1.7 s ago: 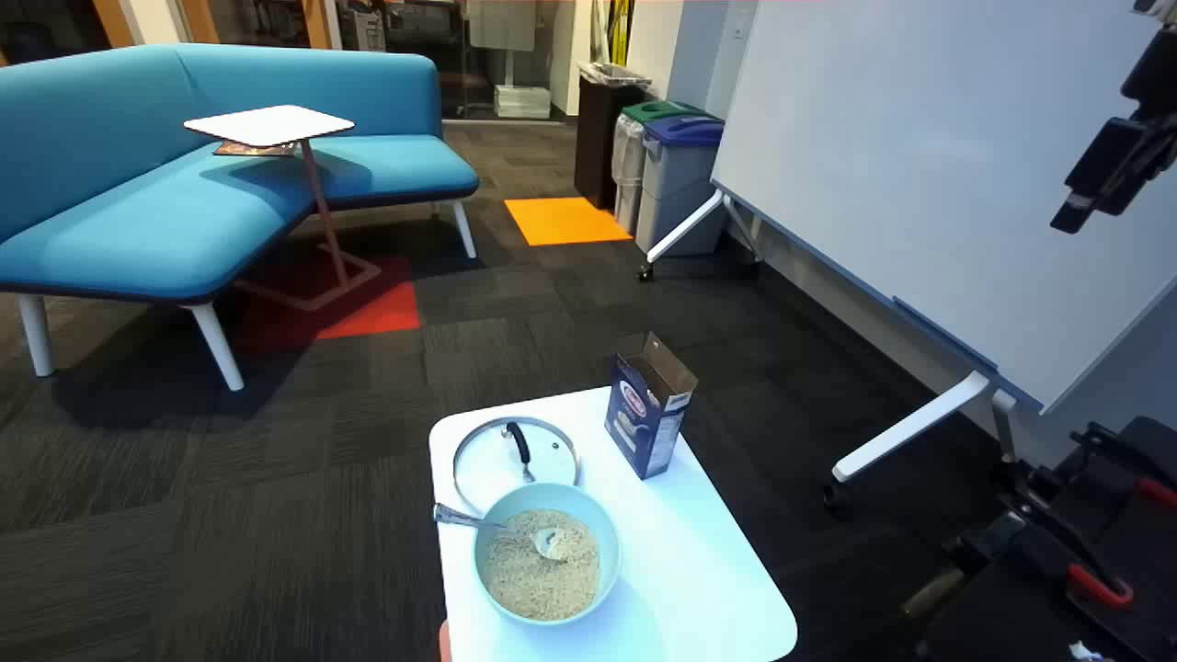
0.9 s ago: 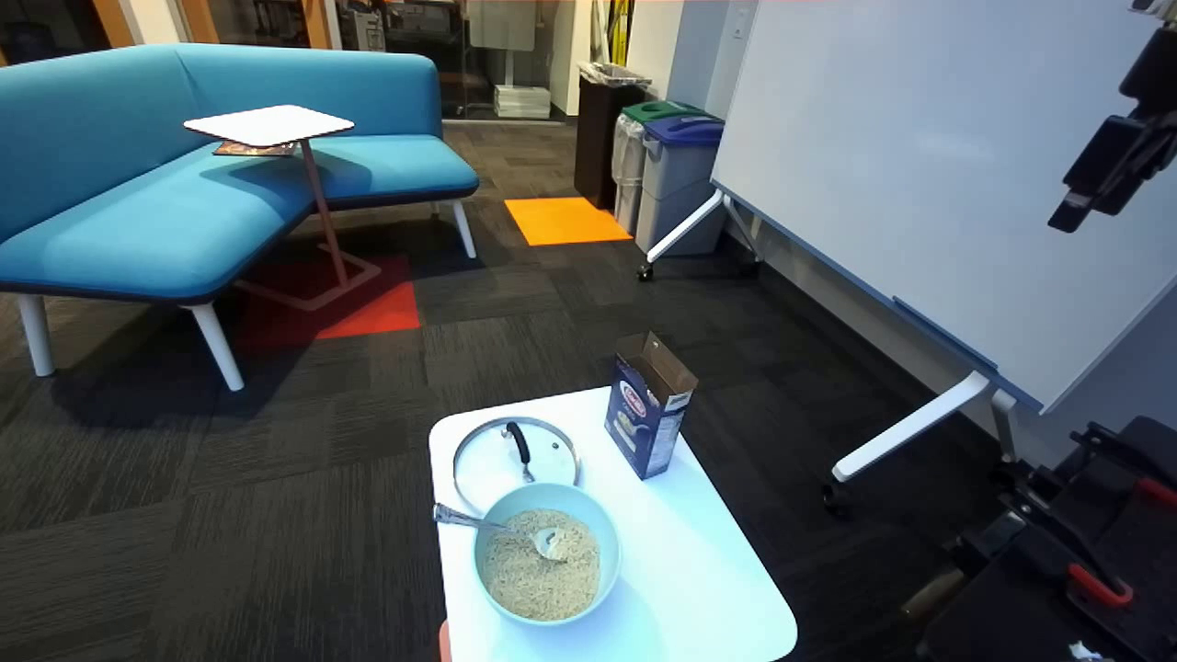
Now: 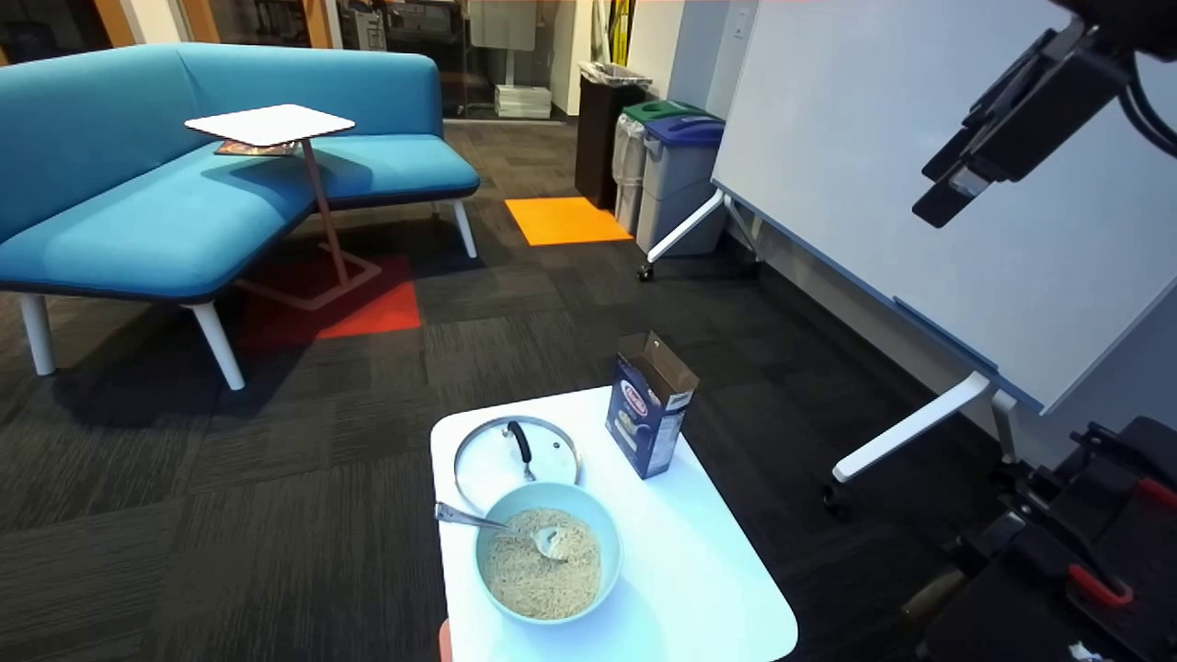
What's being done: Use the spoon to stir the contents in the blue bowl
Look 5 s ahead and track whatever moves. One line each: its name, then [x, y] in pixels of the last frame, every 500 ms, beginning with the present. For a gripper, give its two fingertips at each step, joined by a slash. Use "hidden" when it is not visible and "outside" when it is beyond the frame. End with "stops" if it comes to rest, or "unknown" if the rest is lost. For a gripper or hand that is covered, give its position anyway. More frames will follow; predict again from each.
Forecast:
gripper: [929, 176]/[924, 212] [929, 177]/[922, 211] [869, 269]/[830, 286] [734, 393]/[652, 392] [665, 419]/[573, 410] [674, 423]/[581, 391] [618, 490]/[530, 437] [565, 496]/[483, 429] [551, 496]/[486, 419] [540, 535]/[499, 459] [537, 539]/[506, 465]

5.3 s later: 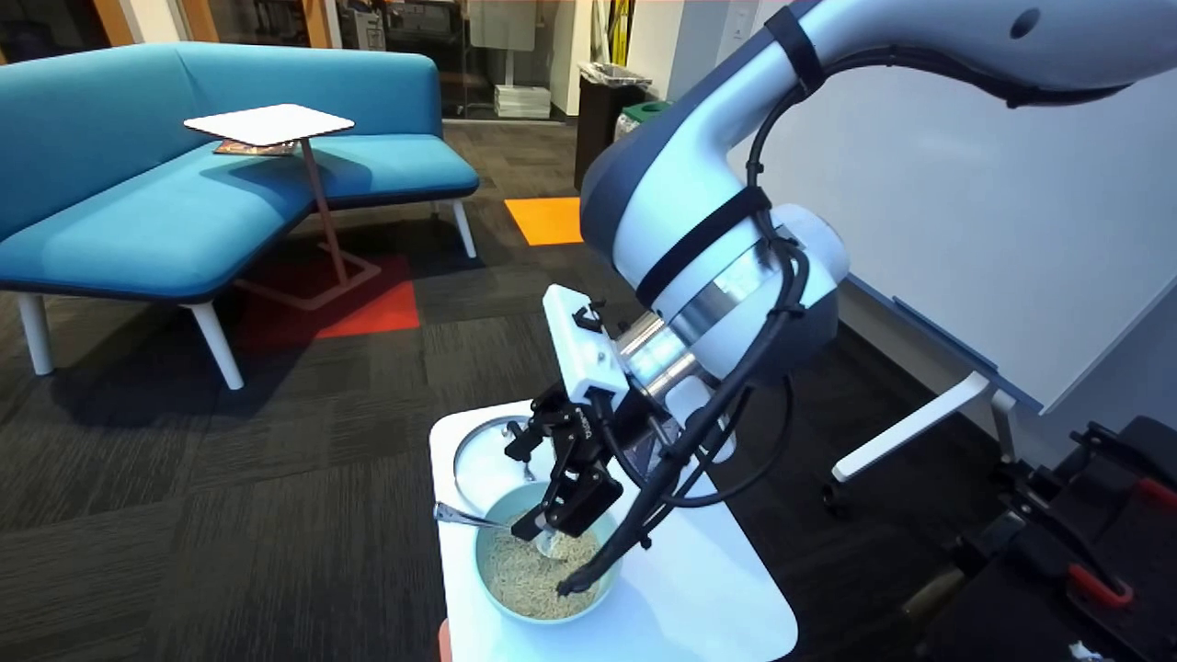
metal spoon: [506, 530] [506, 530] [506, 530] [506, 530] [506, 541] [495, 526] [481, 504] [497, 513] [525, 527] [536, 536] [537, 540]
gripper: [527, 533]/[518, 459] [497, 557]/[503, 481] [470, 558]/[483, 485] [456, 575]/[471, 507] [459, 545]/[465, 522] [455, 518]/[459, 506] [409, 476]/[413, 464] [455, 514]/[455, 501] [488, 523]/[487, 510] [513, 542]/[509, 527] [515, 529]/[510, 514]

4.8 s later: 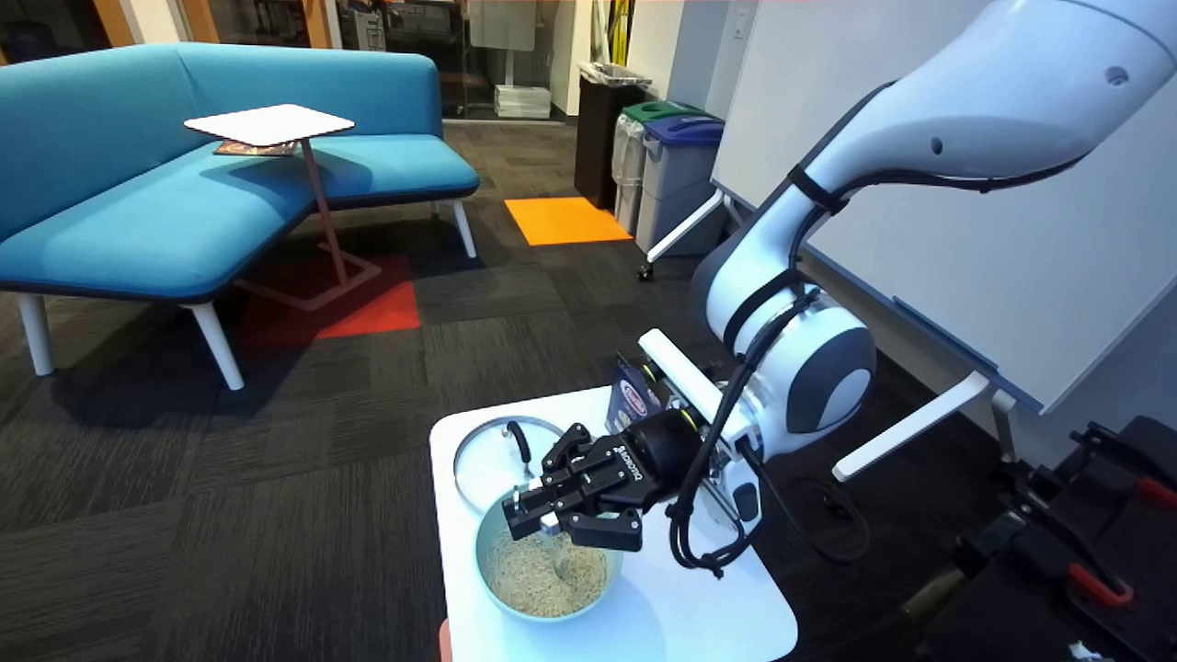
metal spoon: [542, 541] [530, 538] [513, 543] [500, 548] [506, 532] [511, 516] [510, 523] [503, 511] [506, 507] [514, 513] [520, 521]
gripper: [517, 535]/[512, 520] [509, 526]/[503, 511] [477, 536]/[472, 522] [446, 553]/[442, 538] [444, 506]/[441, 493] [469, 497]/[467, 485] [476, 536]/[472, 524] [461, 509]/[457, 496] [482, 480]/[478, 467] [496, 496]/[491, 482] [475, 523]/[471, 507]

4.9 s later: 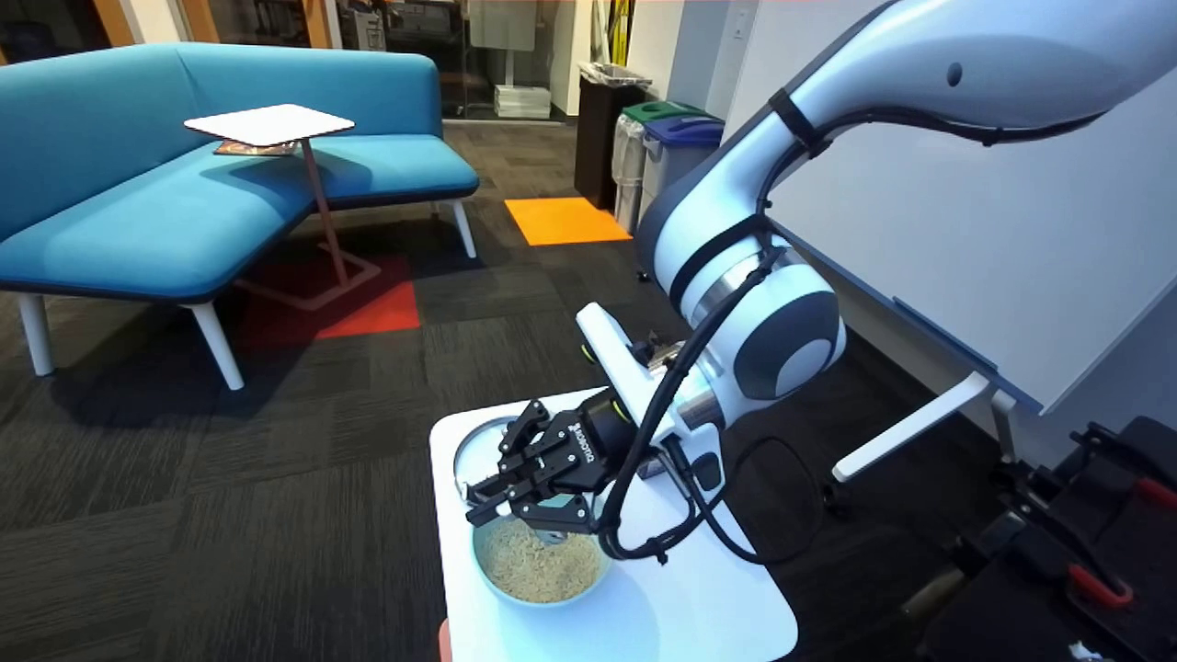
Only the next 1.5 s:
metal spoon: [520, 517] [520, 531] [520, 544] [520, 544]
gripper: [478, 522]/[474, 506] [485, 528]/[476, 491] [528, 535]/[499, 459] [599, 533]/[553, 455]

